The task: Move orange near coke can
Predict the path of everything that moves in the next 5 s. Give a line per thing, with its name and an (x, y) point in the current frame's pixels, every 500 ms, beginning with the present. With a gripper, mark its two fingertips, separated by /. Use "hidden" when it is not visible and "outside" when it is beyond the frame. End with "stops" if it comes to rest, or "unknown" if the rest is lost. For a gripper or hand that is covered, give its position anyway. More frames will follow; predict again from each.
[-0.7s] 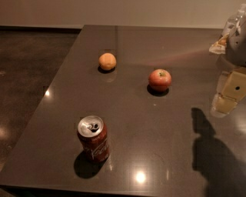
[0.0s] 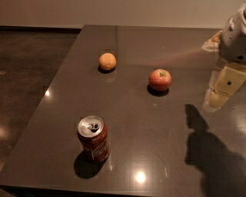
robot gripper: (209, 109)/(203, 48) (180, 94)/(180, 40) (157, 82)/(162, 35) (134, 77)/(144, 37) (119, 76)/(130, 40) (110, 76)/(121, 44) (105, 74)/(116, 46) (102, 73)/(113, 47) (100, 73)/(111, 49) (102, 70)/(108, 56) (103, 69)/(108, 57)

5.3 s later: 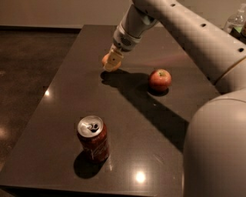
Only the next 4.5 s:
orange: (111, 62) (116, 68) (121, 75) (122, 86) (121, 97) (120, 107) (118, 117) (118, 120) stops
robot gripper: (107, 70)/(110, 57) (114, 77)/(112, 60) (121, 86)/(115, 66) (124, 98)/(113, 78) (125, 109)/(111, 89) (125, 120)/(108, 99) (125, 130)/(105, 110) (125, 133)/(104, 113) (124, 135)/(103, 114) (135, 141)/(96, 102)

